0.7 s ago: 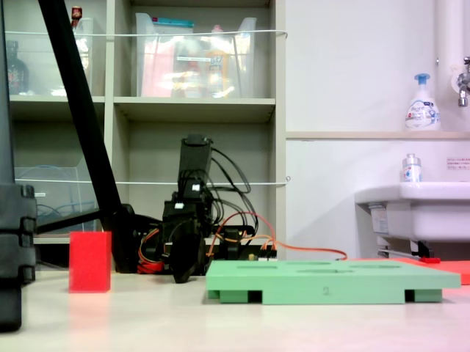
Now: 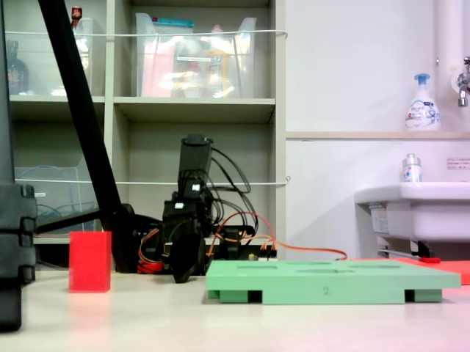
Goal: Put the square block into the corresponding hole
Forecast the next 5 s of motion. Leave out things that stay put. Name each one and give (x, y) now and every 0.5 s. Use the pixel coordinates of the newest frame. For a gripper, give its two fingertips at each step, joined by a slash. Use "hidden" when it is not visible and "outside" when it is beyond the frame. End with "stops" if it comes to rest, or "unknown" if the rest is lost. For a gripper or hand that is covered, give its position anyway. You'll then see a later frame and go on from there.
red square block: (90, 262) (90, 262) (90, 262) (90, 262) (90, 262) (90, 262) (95, 261) (100, 260) (111, 241) (140, 208) (200, 213)
black robot gripper: (178, 282)/(183, 282) (157, 263)/(181, 281) (135, 233)/(178, 261) (112, 189)/(173, 219) (82, 185)/(157, 226) (37, 232)/(138, 259) (53, 249)/(130, 263) (68, 263)/(125, 265) (89, 242)/(137, 245) (120, 206)/(166, 213) (178, 213)/(224, 216)

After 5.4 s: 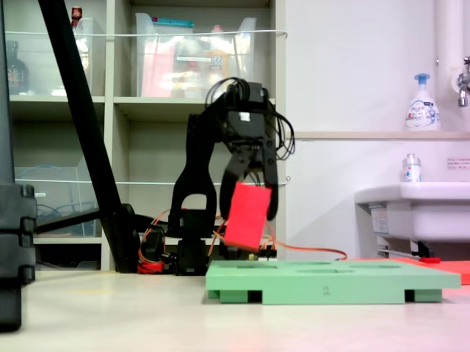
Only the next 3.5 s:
red square block: (248, 217) (260, 231) (264, 247) (262, 255) (256, 262) stops
black robot gripper: (225, 219)/(270, 219) (237, 232)/(282, 234) (242, 251)/(287, 251) (239, 256)/(286, 257) (196, 157)/(269, 176) (169, 125)/(202, 161) (171, 240)/(191, 261) (188, 282)/(193, 282)

